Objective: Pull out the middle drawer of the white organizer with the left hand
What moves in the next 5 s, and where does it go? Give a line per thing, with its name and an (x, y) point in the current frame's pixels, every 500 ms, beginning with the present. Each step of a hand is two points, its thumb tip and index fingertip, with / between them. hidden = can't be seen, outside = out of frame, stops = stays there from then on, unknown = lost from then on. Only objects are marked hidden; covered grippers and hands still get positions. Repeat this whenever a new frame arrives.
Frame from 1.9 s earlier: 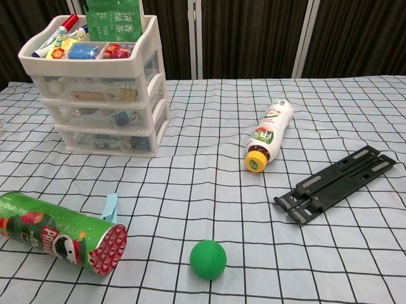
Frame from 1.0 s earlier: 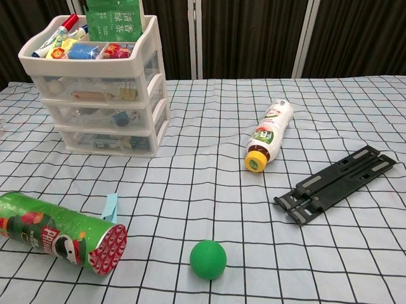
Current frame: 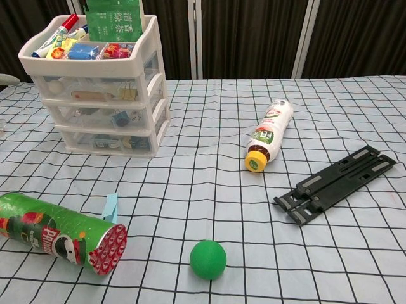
clear plastic drawer: (98, 81) (98, 81) (98, 81) (101, 80) (102, 80) (101, 80) (99, 82) (94, 86) stops
left robot hand: (19, 81)/(0, 108) (65, 88)/(28, 118) (84, 93)/(48, 123) (100, 98)/(65, 126) (109, 100)/(73, 128) (111, 98)/(74, 125) (113, 101)/(77, 128) (104, 107)/(63, 136) (80, 105)/(35, 140) (61, 77)/(15, 120) (62, 77)/(20, 109)

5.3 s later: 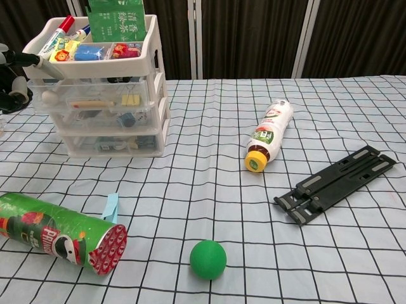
clear plastic drawer: (92, 88) (92, 88) (91, 92) (86, 102) (81, 110) stops
yellow binder clip: (131, 98) (131, 98) (131, 102) (130, 114) (127, 123) stops
left robot hand: (63, 78)/(23, 101) (63, 83)/(25, 106) (64, 94)/(25, 109) (62, 112)/(16, 122) (54, 118)/(5, 128) (36, 79)/(1, 89) (16, 29)/(0, 38) outside (29, 28)/(65, 0) (51, 39)/(98, 5) (76, 43)/(112, 32)

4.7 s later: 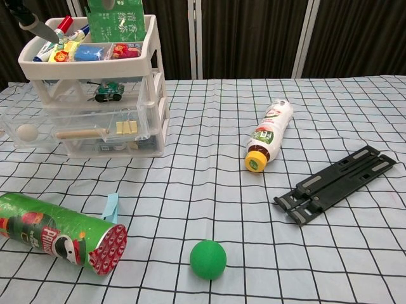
left robot hand: (58, 42)/(108, 8) (87, 44)/(114, 48) (101, 63)/(118, 79) (105, 85)/(121, 100) (112, 96)/(128, 111) (112, 104)/(128, 116) (94, 104)/(109, 117) (79, 92)/(100, 106) (90, 97)/(122, 106) (106, 102)/(133, 112) (101, 105)/(126, 116)

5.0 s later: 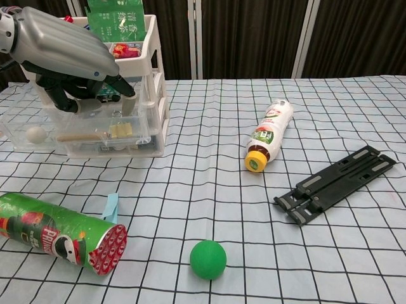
yellow binder clip: (121, 128) (118, 125) (116, 123) (116, 123) (116, 123) (116, 123) (117, 124) (119, 125) (119, 123) (112, 109) (95, 83)
left robot hand: (101, 105)/(126, 116) (83, 88)/(109, 97) (72, 79)/(97, 76) (75, 91)/(96, 71) (85, 108)/(101, 92) (92, 113)/(108, 104) (98, 117)/(113, 110) (104, 118)/(113, 114) (108, 115)/(114, 114) (109, 96)/(114, 98) (92, 65)/(97, 68)

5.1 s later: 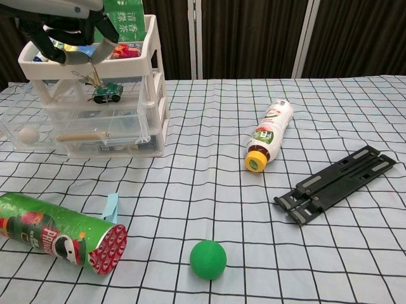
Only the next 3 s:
yellow binder clip: (91, 77) (28, 63) hidden hidden (20, 179) stops
left robot hand: (88, 59)/(93, 61) (20, 43)/(26, 47) outside (2, 117)/(0, 133) (22, 115)/(5, 131) outside outside

